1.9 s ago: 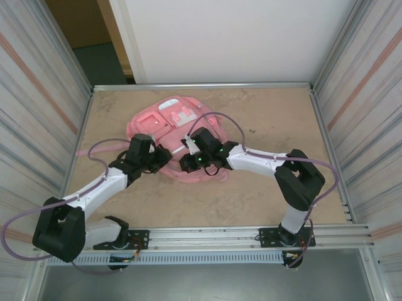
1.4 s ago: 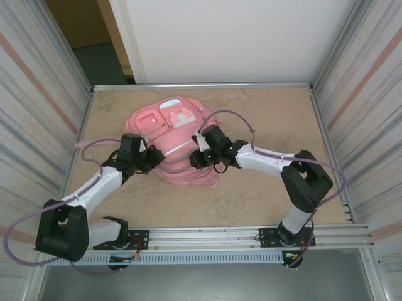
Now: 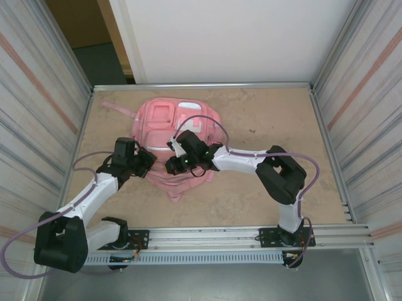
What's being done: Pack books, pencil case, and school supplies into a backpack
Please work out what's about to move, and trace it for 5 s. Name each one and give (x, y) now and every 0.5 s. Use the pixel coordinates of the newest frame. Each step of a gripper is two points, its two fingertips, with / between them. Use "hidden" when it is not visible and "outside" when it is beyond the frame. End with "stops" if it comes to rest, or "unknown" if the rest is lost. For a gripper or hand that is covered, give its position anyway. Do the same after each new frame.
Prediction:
pink backpack: (177, 144) (177, 142) (177, 141) (178, 139) (183, 137) (188, 134) (189, 133) stops
robot's left gripper: (156, 157)/(156, 157) (155, 152)/(155, 151) (151, 147)/(156, 138) (161, 157)/(163, 153) (170, 153)/(170, 152) (169, 148)/(173, 145) (162, 157)/(168, 151) (163, 151)/(163, 151) (158, 144)/(164, 137) (164, 146)/(167, 143) (170, 142)/(170, 142)
robot's right gripper: (165, 168)/(166, 167) (178, 164)/(178, 163) (170, 165)/(170, 165) (160, 165)/(161, 165) (177, 158)/(177, 158) (178, 157)/(178, 157) (162, 165)/(162, 165) (185, 168)/(185, 168) (191, 158)/(192, 158) (186, 158)/(190, 157) (179, 160)/(187, 157)

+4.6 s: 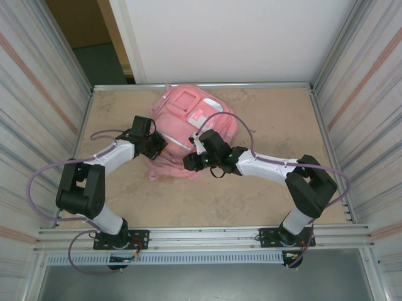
pink backpack: (191, 131) (192, 132) (193, 134) (193, 135) (194, 136) stops
robot's left gripper: (166, 145)/(166, 144) (171, 143)/(171, 143) (174, 142)/(174, 142) (176, 142)/(176, 142) (174, 144)/(174, 144) (172, 148)/(177, 141) (179, 153)/(179, 152) (181, 153)/(181, 153) (181, 151)/(181, 150) (181, 150)/(181, 150) (176, 149)/(176, 149)
robot's right gripper: (184, 160)/(189, 159) (179, 160)/(187, 157) (180, 158)/(188, 156) (183, 155)/(184, 155) (190, 161)/(190, 161) (188, 163)/(188, 163) (186, 167)/(186, 167) (183, 165)/(187, 164) (181, 161)/(189, 161) (187, 159)/(187, 159) (195, 159)/(195, 159)

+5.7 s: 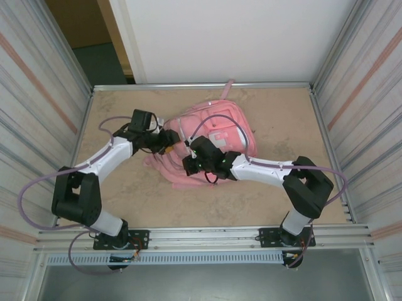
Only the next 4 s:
robot's left gripper: (175, 145)/(181, 140) (182, 150)/(182, 150) (183, 149)/(184, 149) (154, 128)/(171, 125) (124, 144)/(147, 145) (120, 143)/(142, 145) (122, 139)/(143, 140) stops
robot's right gripper: (184, 161)/(184, 161) (187, 163)/(187, 163) (200, 159)/(200, 159) (208, 137)/(225, 130) (280, 128)/(302, 136) (270, 143)/(291, 145) (270, 137)/(290, 140) stops

